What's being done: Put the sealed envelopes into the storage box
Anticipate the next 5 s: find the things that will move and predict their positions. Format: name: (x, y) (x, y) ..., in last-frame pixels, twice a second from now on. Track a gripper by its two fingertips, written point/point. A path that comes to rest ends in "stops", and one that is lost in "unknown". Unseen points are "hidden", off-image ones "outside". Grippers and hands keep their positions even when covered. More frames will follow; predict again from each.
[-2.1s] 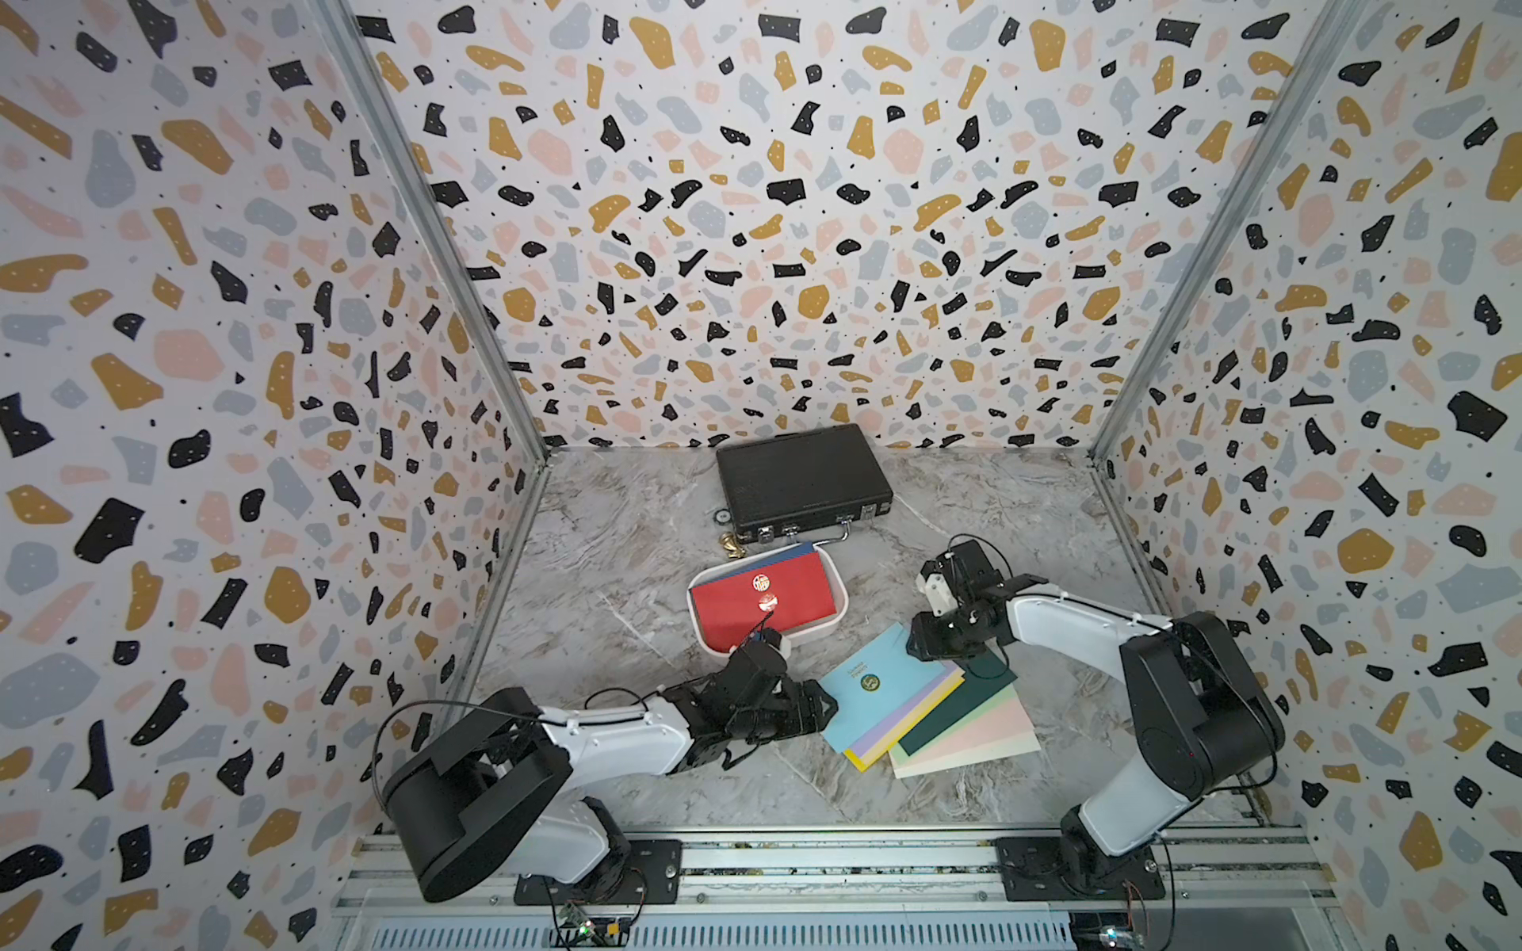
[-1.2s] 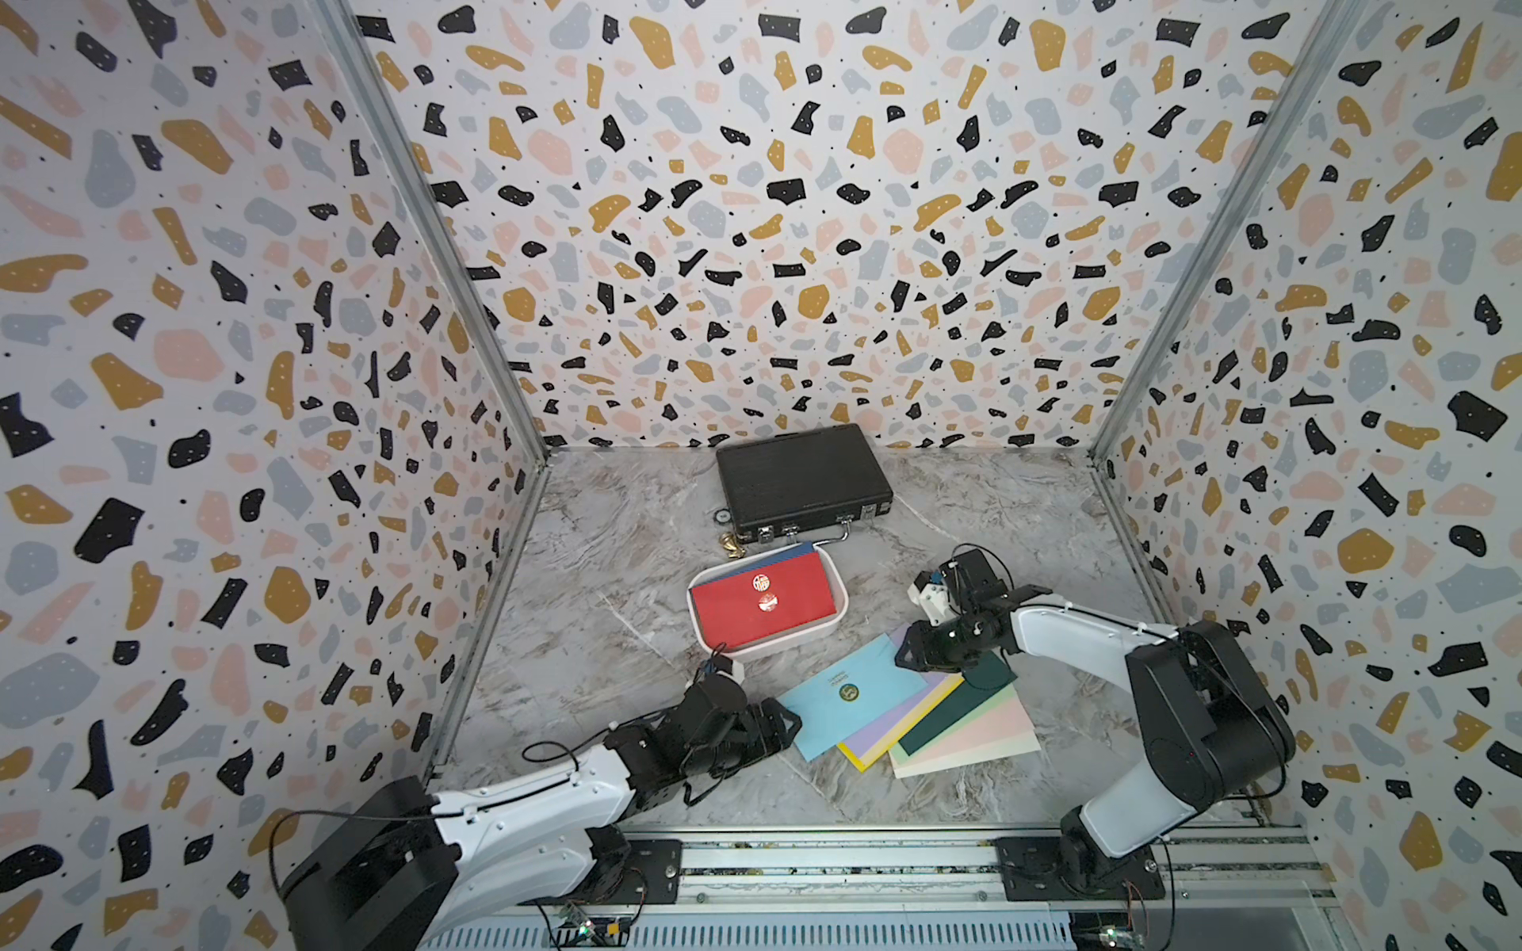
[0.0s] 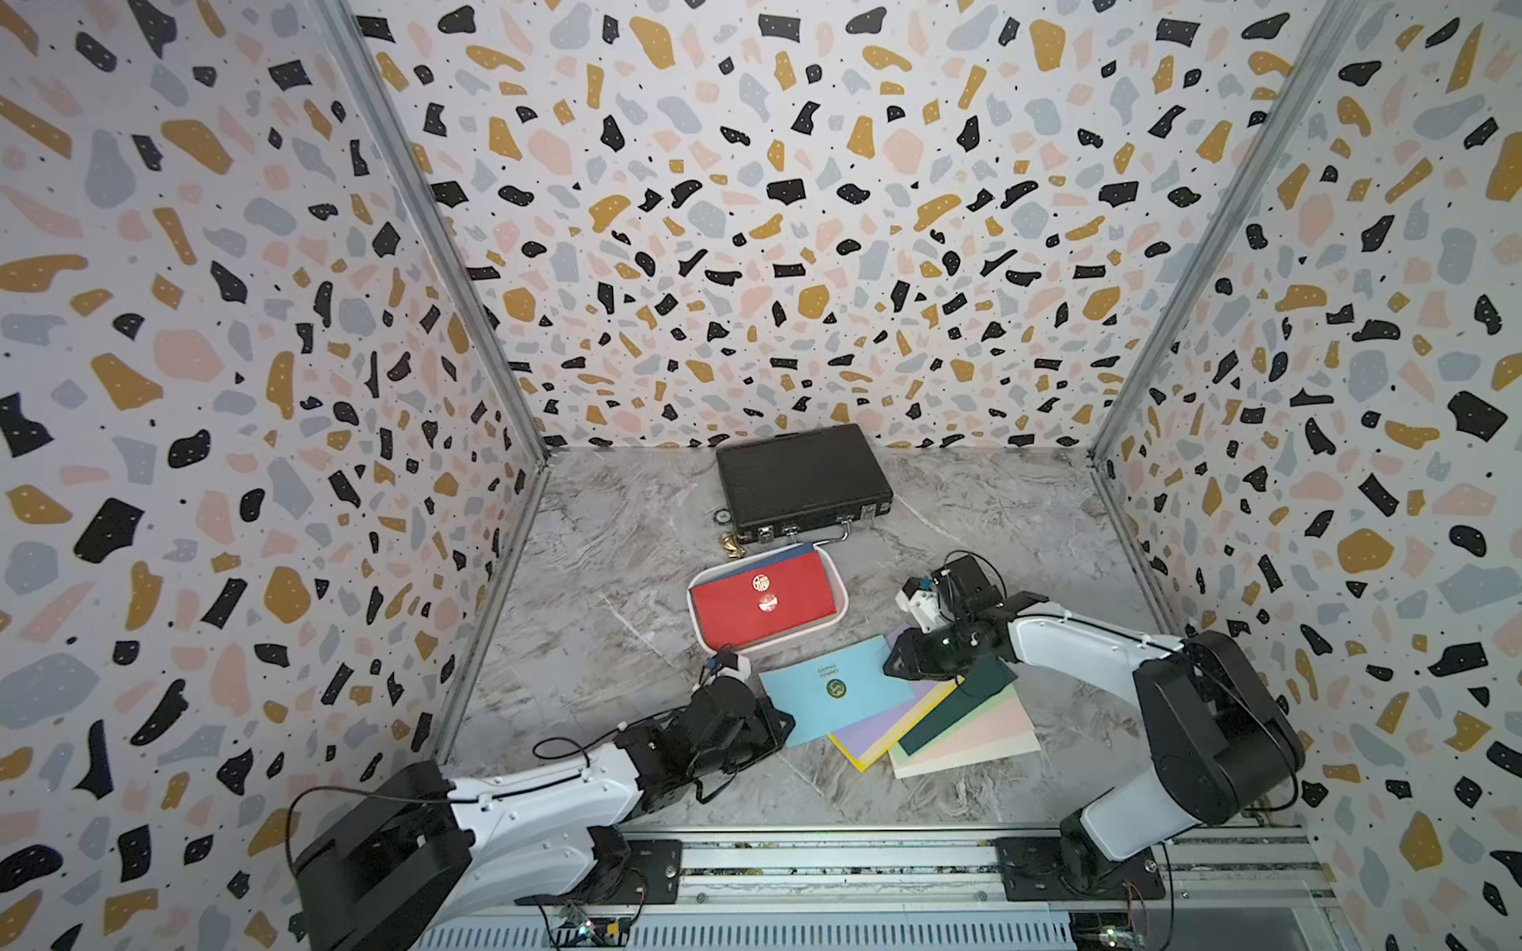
light blue envelope: (835, 689) (820, 664) (818, 673) (821, 691) (806, 666) (782, 620) (769, 596) (769, 605) (770, 614) (765, 606) (763, 602)
left gripper: (782, 742)/(794, 718) (762, 711)/(774, 691) (753, 708)/(764, 693) (754, 716)/(763, 704) (737, 723)/(750, 697) (709, 736)/(727, 685) (693, 745)/(714, 678) stops
right gripper: (882, 666)/(894, 678) (869, 644)/(882, 653) (854, 661)/(867, 667) (841, 682)/(853, 687) (819, 654)/(830, 661) (793, 608)/(803, 618) (777, 582)/(787, 593) (775, 588)/(786, 597) (773, 593)/(785, 601) (761, 579)/(773, 588) (824, 530)/(835, 541)

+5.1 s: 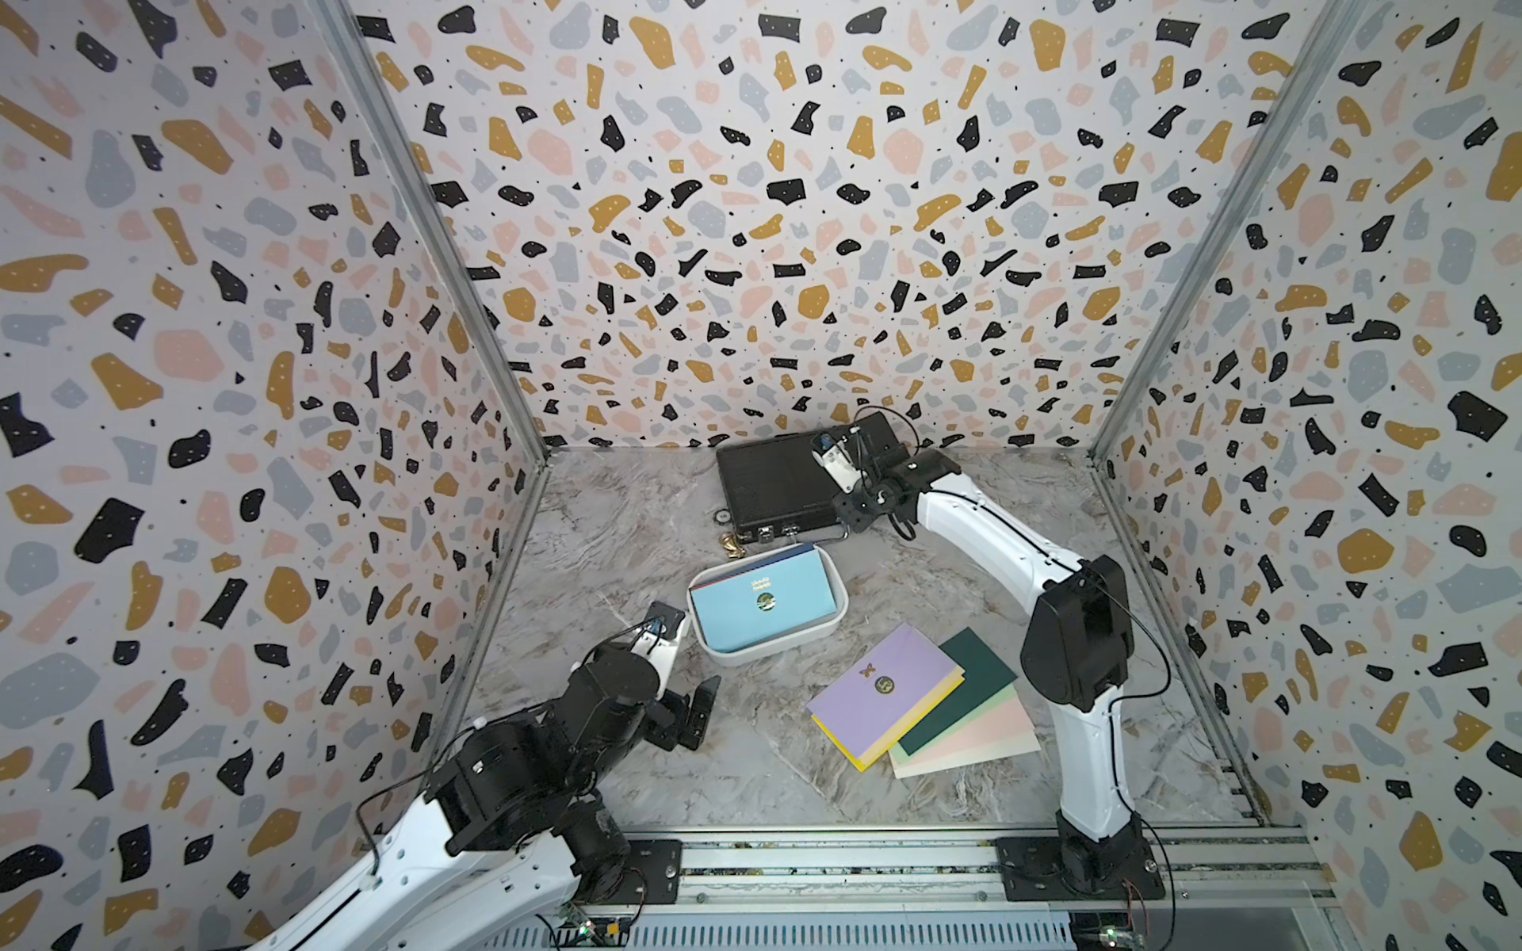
light blue envelope: (763, 602) (763, 602) (761, 602) (761, 602) (761, 602) (761, 602) (761, 602) (761, 602) (763, 602) (780, 590) (800, 584)
white storage box: (768, 602) (767, 602) (763, 602) (763, 602) (763, 602) (763, 602) (763, 602) (763, 602) (765, 602) (785, 592) (804, 587)
right gripper: (840, 518)/(851, 530) (829, 547)/(846, 566) (828, 556)/(842, 578) (828, 552)/(843, 572) (827, 543)/(841, 564) (824, 549)/(838, 570) (823, 552)/(837, 573) (821, 553)/(835, 575) (821, 558)/(835, 577) (836, 553)/(848, 572) (874, 564)/(884, 585)

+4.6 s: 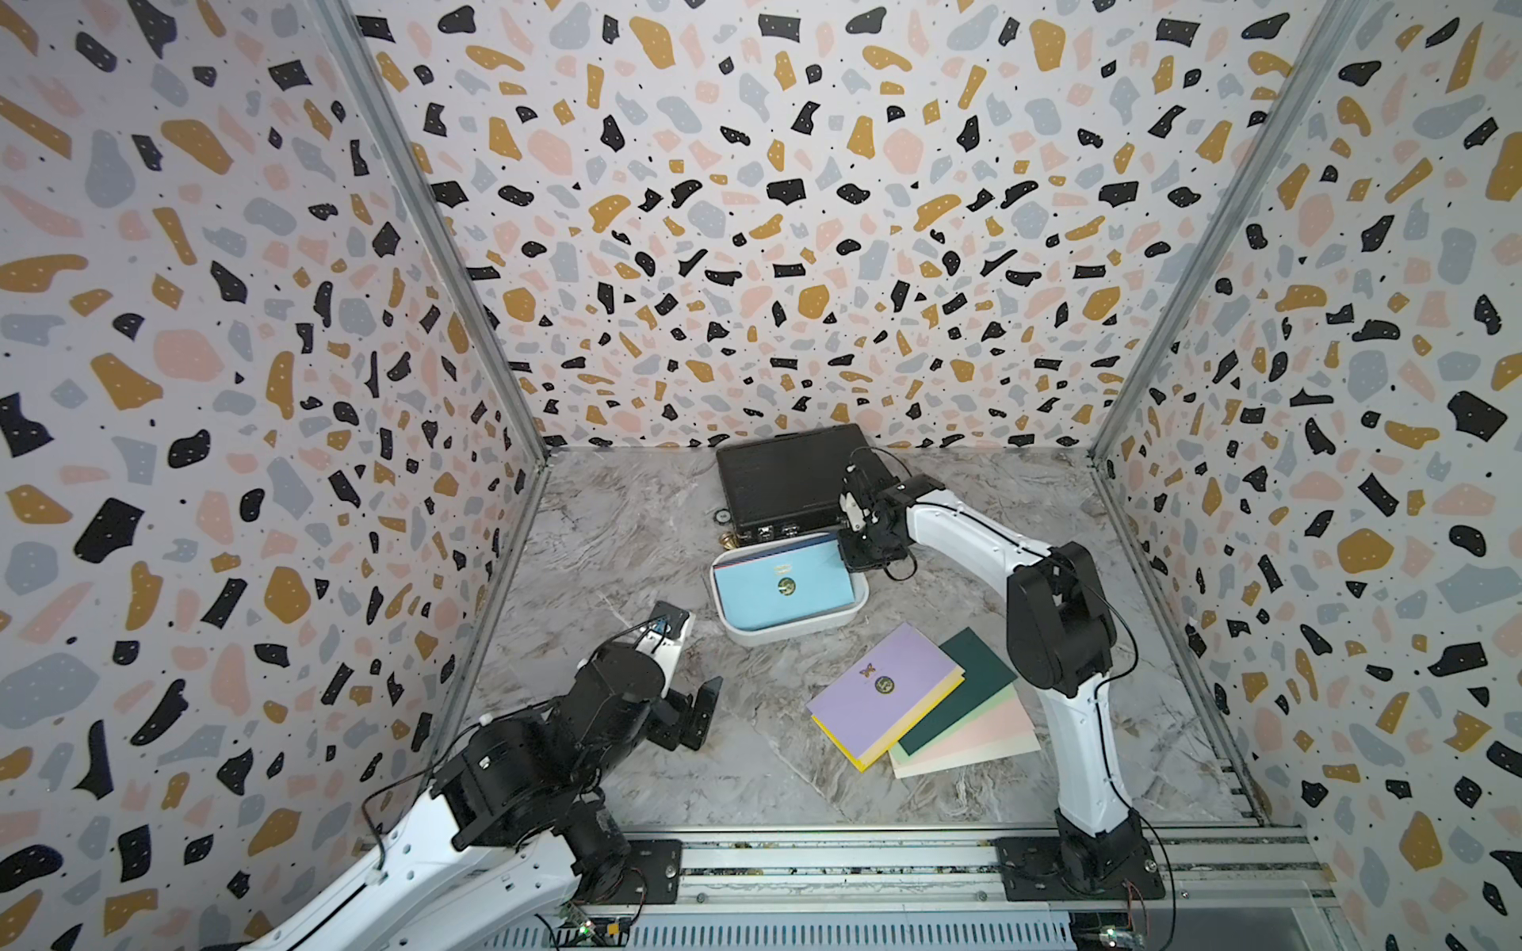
light blue envelope: (785, 587) (804, 584) (823, 580) stops
lavender envelope: (882, 689) (882, 689) (882, 689) (874, 693) (865, 696) (856, 699) (853, 699) (853, 698) (854, 697) (847, 696) (837, 694)
yellow envelope: (892, 706) (892, 706) (892, 706) (885, 709) (878, 712) (870, 716) stops
white storage box: (790, 590) (807, 586) (825, 582) stops
left gripper: (697, 747)/(721, 678) (721, 748)/(740, 686) (744, 749)/(759, 694) (763, 747)/(777, 700) (781, 746)/(795, 705) (799, 744)/(813, 711) (789, 735)/(807, 700) (779, 737)/(796, 703) (776, 748)/(787, 719) (783, 749)/(793, 722) (790, 742)/(801, 716)
right gripper: (840, 552)/(851, 571) (882, 567)/(892, 588) (925, 582)/(932, 606) (918, 612)/(928, 632) (911, 641)/(924, 659) (904, 670)/(920, 685) (902, 675)/(916, 689) (907, 675)/(919, 690) (910, 673)/(923, 689) (898, 678)/(912, 692) (889, 680)/(901, 692)

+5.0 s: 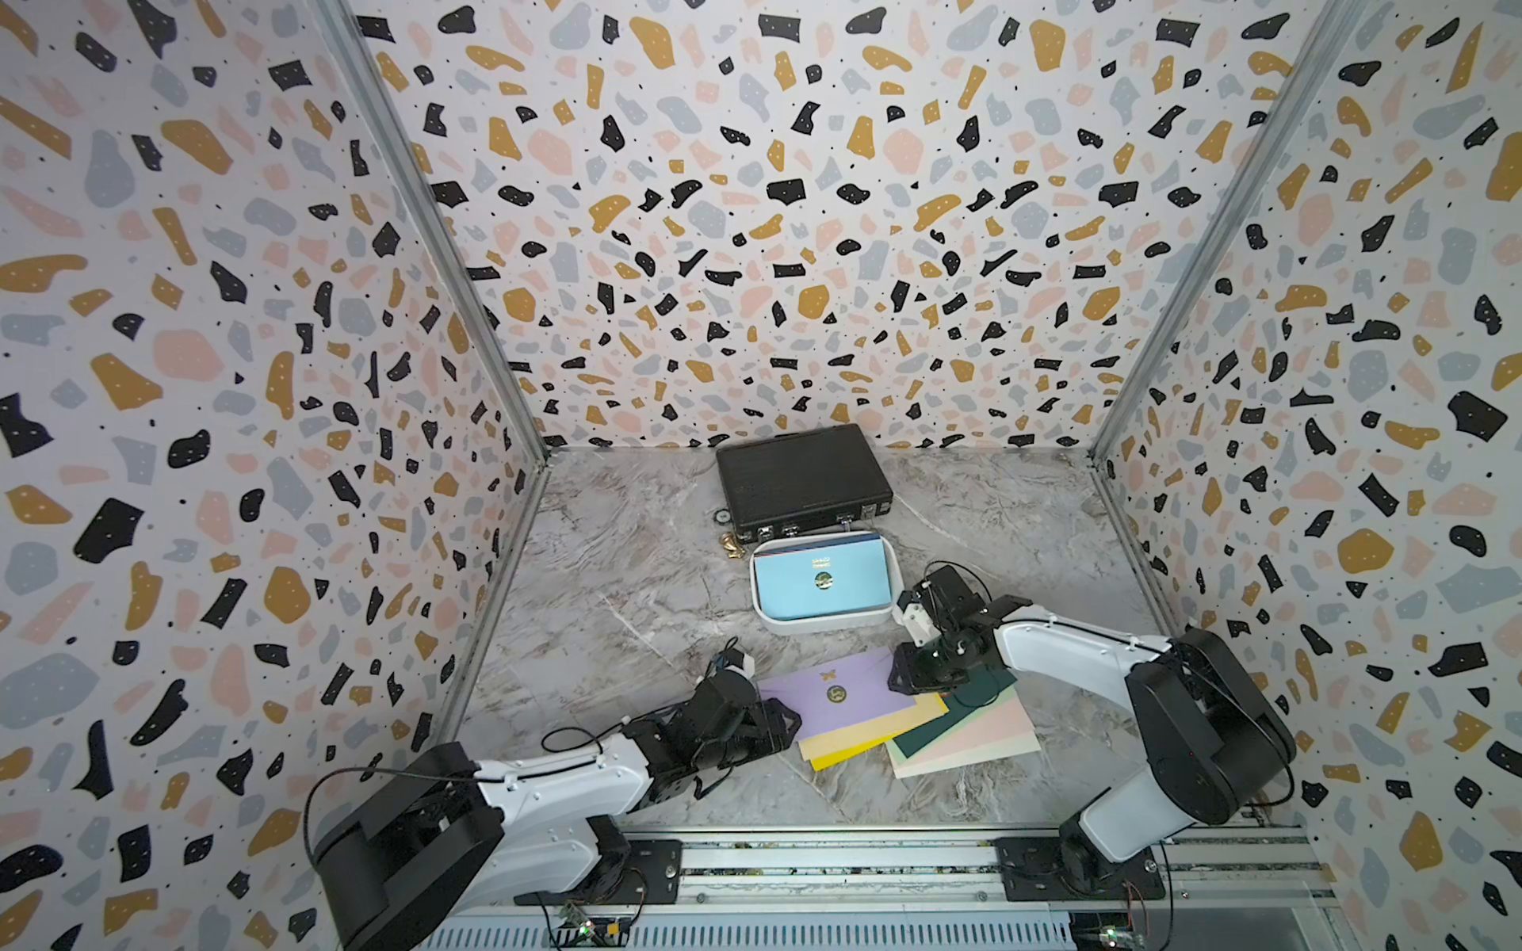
lavender envelope: (837, 694) (835, 680) (825, 648) (823, 672) (820, 670) (820, 627) (825, 570) (829, 569) (827, 574) stops
left gripper: (790, 742)/(801, 716) (782, 732)/(797, 704) (761, 697)/(777, 674) (760, 708)/(773, 693) (762, 712)/(753, 672) (734, 729)/(731, 665) (690, 757)/(721, 686) stops
right gripper: (889, 680)/(901, 692) (885, 682)/(897, 694) (871, 639)/(883, 649) (849, 647)/(861, 655) (840, 653)/(852, 660) (839, 621)/(850, 630) (840, 568)/(850, 578) (834, 563)/(843, 574) (827, 566)/(837, 576) stops

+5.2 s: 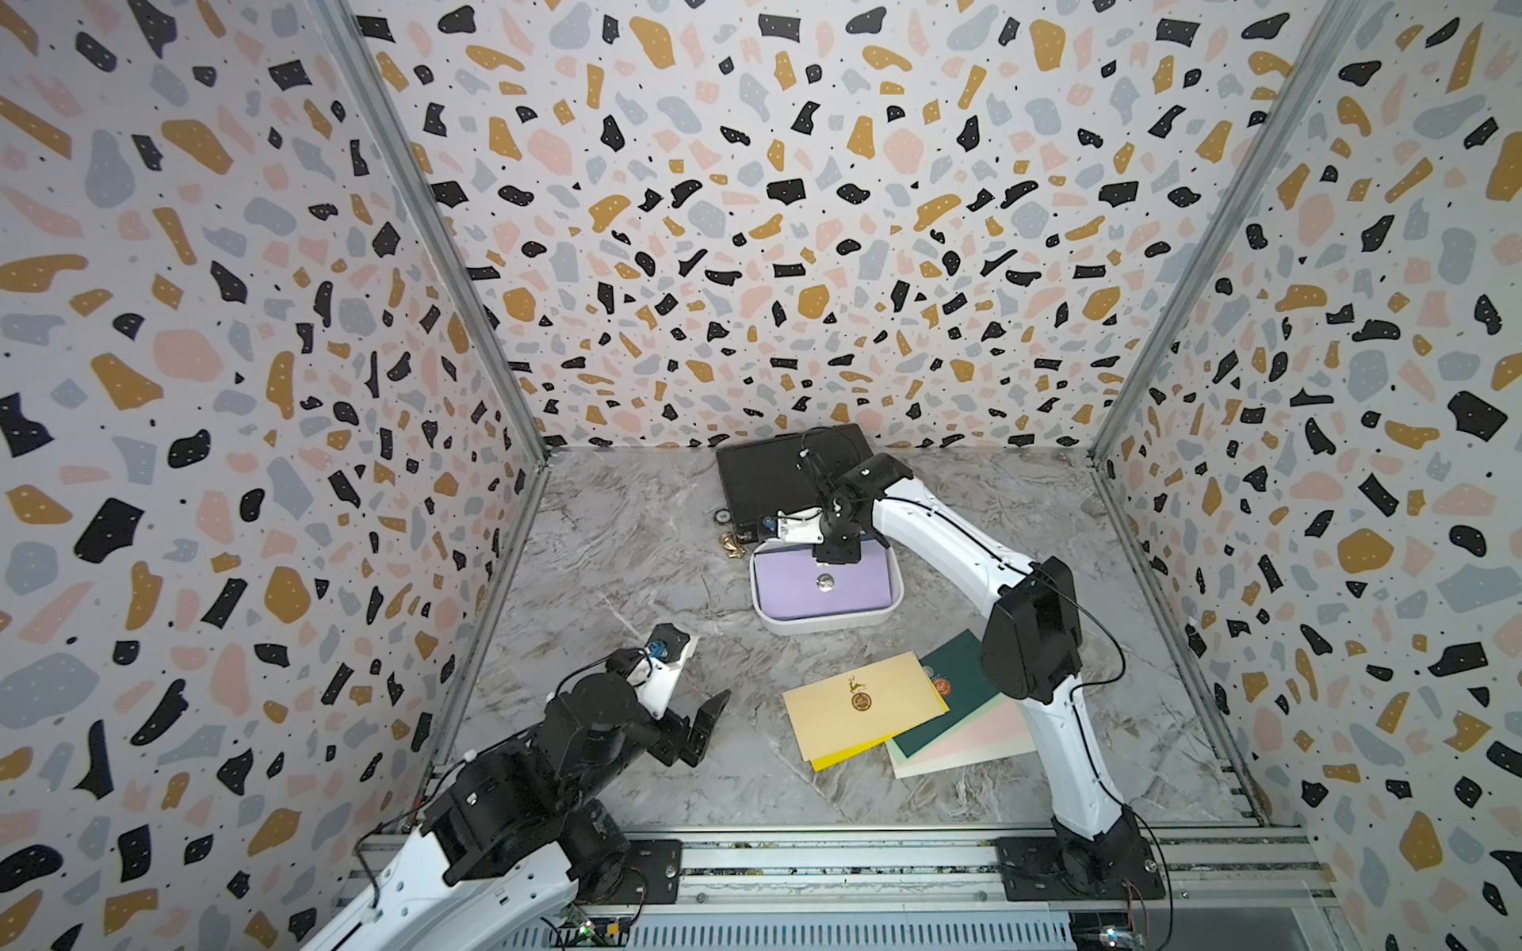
cream envelope: (866, 706) (866, 706) (866, 706) (866, 706) (858, 706) (854, 706) (849, 702) (849, 697) (848, 690) (847, 684) (851, 668)
left gripper: (694, 761)/(730, 692) (752, 745)/(768, 690) (790, 742)/(796, 707) (799, 740)/(809, 711) (802, 737)/(815, 709) (804, 735)/(818, 708) (794, 732)/(809, 704) (792, 726)/(811, 696) (803, 715)/(825, 681) (815, 712)/(830, 693) (817, 696)/(828, 682)
right gripper: (813, 552)/(825, 561) (910, 558)/(922, 581) (918, 639)/(930, 661) (914, 676)/(926, 693) (908, 681)/(919, 697) (901, 682)/(913, 697) (897, 682)/(909, 697) (899, 682)/(910, 697) (898, 682)/(911, 697) (897, 682)/(911, 697) (901, 662)/(914, 678)

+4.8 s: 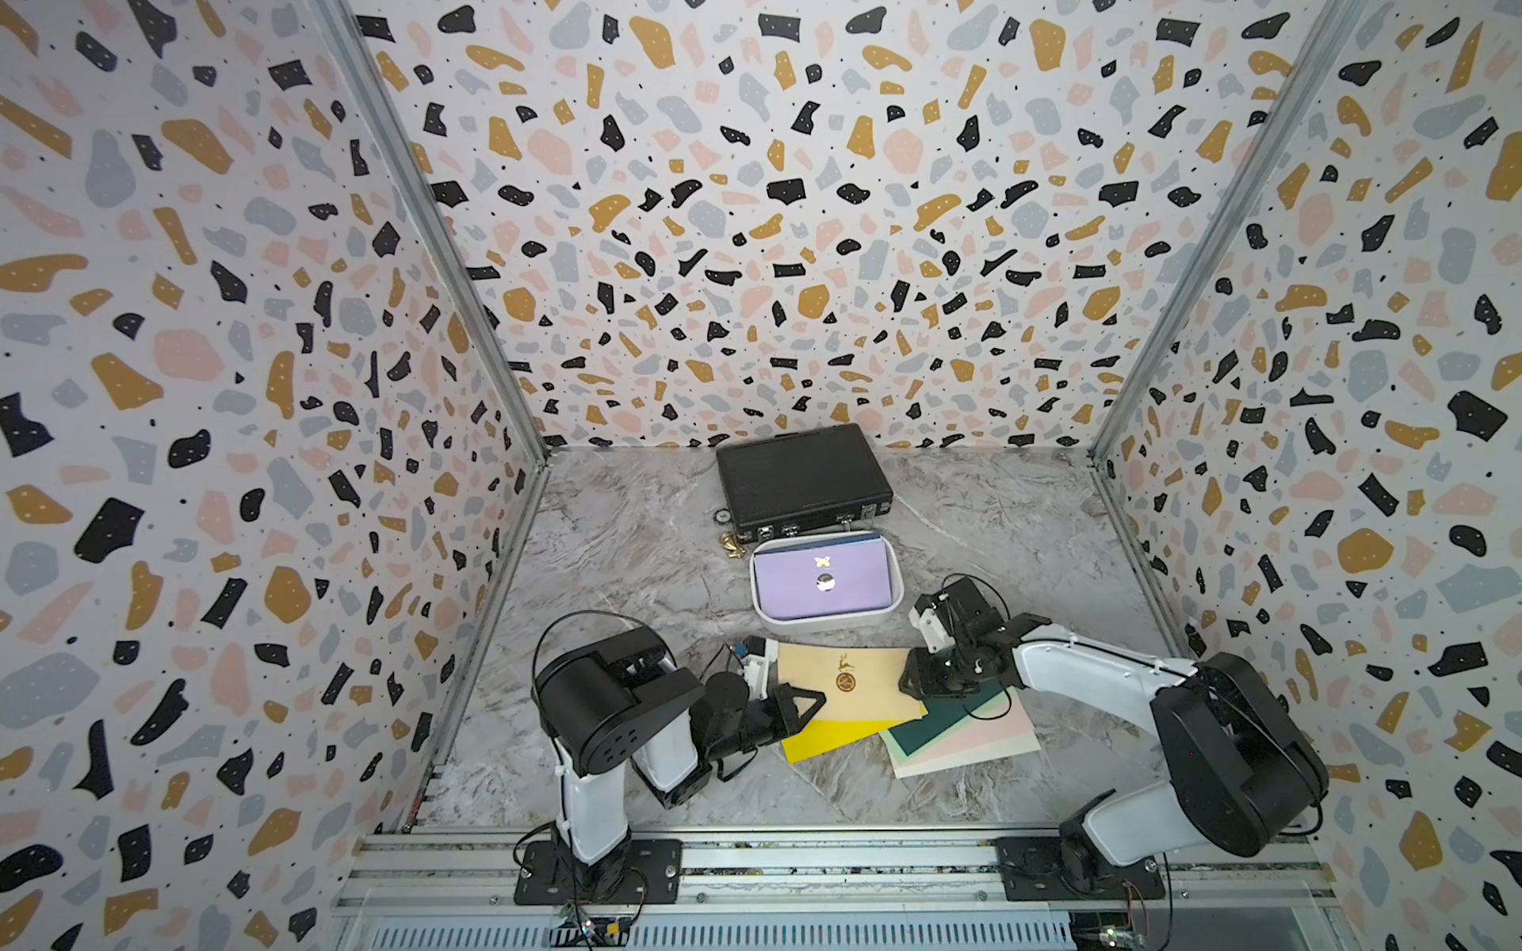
cream envelope: (849, 682) (855, 647) (856, 664) (864, 684) (854, 674) (851, 623) (844, 584) (834, 580) stops
left gripper: (813, 708)/(825, 694) (823, 677)/(833, 663) (821, 691)/(831, 679) (824, 708)/(834, 696) (810, 722)/(831, 703) (745, 737)/(763, 688) (705, 736)/(724, 675) (699, 737)/(720, 675) (701, 737)/(721, 675) (706, 737)/(727, 677) (717, 739)/(734, 682)
right gripper: (899, 682)/(911, 697) (905, 631)/(919, 649) (879, 638)/(899, 649) (869, 663)/(885, 671) (862, 659)/(877, 666) (863, 612)/(875, 621) (846, 573)/(856, 582) (832, 564)/(842, 573) (826, 561)/(835, 571) (823, 565)/(835, 575) (819, 551)/(831, 561)

